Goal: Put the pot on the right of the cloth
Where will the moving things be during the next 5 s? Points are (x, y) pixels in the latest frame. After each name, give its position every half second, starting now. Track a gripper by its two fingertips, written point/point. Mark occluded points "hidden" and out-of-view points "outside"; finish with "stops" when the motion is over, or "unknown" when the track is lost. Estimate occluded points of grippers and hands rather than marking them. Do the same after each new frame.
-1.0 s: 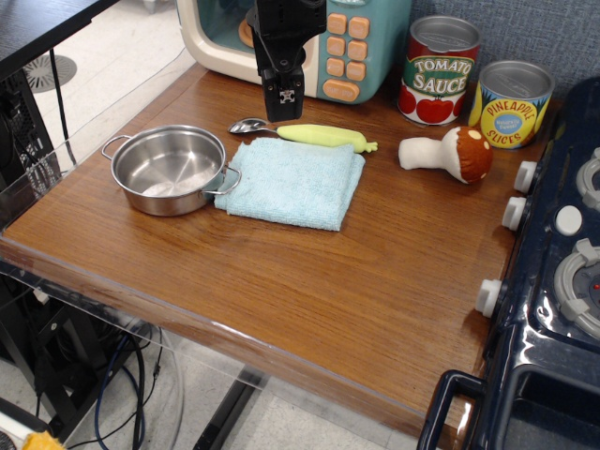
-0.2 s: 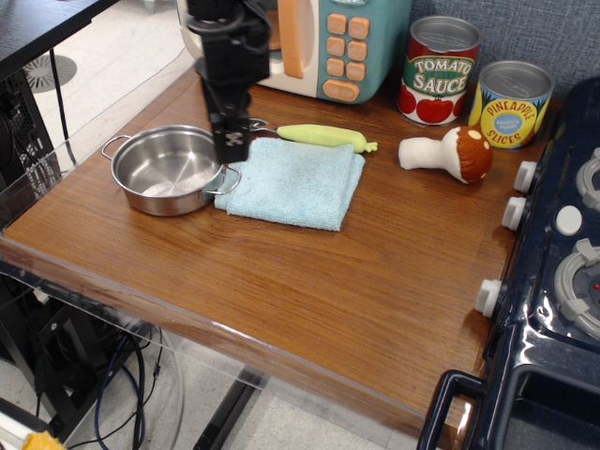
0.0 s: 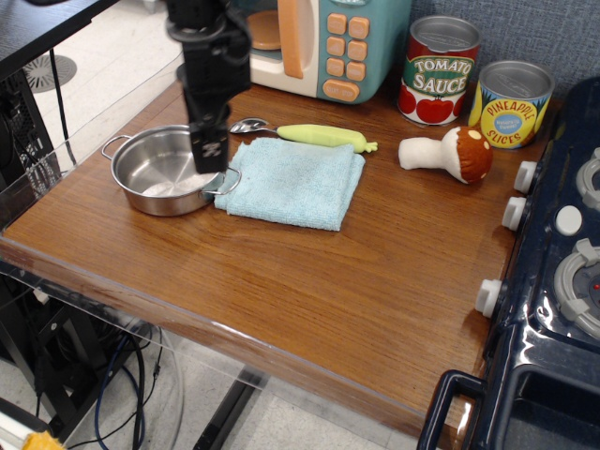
small steel pot: (170, 170) (170, 170) (171, 159) (171, 152) (183, 148) (252, 139) (337, 145) (419, 208) (418, 219) stops
black robot gripper: (211, 172)/(212, 141) (176, 198)/(184, 164) (168, 201)/(177, 172) (172, 190)/(176, 179) (176, 176)/(180, 170) (232, 172)/(238, 166) (298, 182)/(306, 174) (379, 246)/(386, 237) (385, 262)/(394, 251) (373, 268)/(403, 237) (359, 211)/(394, 173)

